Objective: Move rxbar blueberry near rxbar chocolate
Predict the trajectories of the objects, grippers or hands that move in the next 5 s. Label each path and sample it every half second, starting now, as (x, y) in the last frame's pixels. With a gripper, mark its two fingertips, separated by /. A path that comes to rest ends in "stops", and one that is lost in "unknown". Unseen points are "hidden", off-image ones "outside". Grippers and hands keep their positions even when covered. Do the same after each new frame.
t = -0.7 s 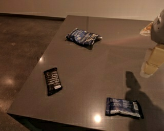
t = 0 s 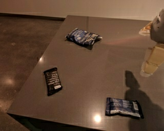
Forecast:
blue rxbar blueberry bar: (124, 107) (124, 107) (124, 107) (124, 107) (124, 107) (124, 107) (124, 107) (124, 107) (124, 107) (123, 106) (121, 99)
robot gripper: (140, 33)/(145, 75) (140, 39)/(150, 82) (136, 48)/(150, 94) (131, 58)/(147, 108) (126, 69)/(145, 122) (116, 74)/(134, 128) (116, 76)/(132, 128) (117, 76)/(131, 125) (118, 78)/(131, 122) (118, 83)/(128, 115) (119, 91)/(124, 105)

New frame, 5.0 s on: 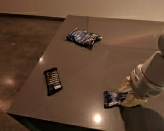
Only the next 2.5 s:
blue rxbar blueberry bar: (121, 99) (117, 96) (106, 91) (91, 86) (78, 80) (73, 76)
robot gripper: (119, 91)/(124, 105) (114, 88)/(119, 101) (104, 83)/(108, 96) (90, 78)/(94, 89) (77, 73)/(82, 84) (72, 69)/(76, 79)

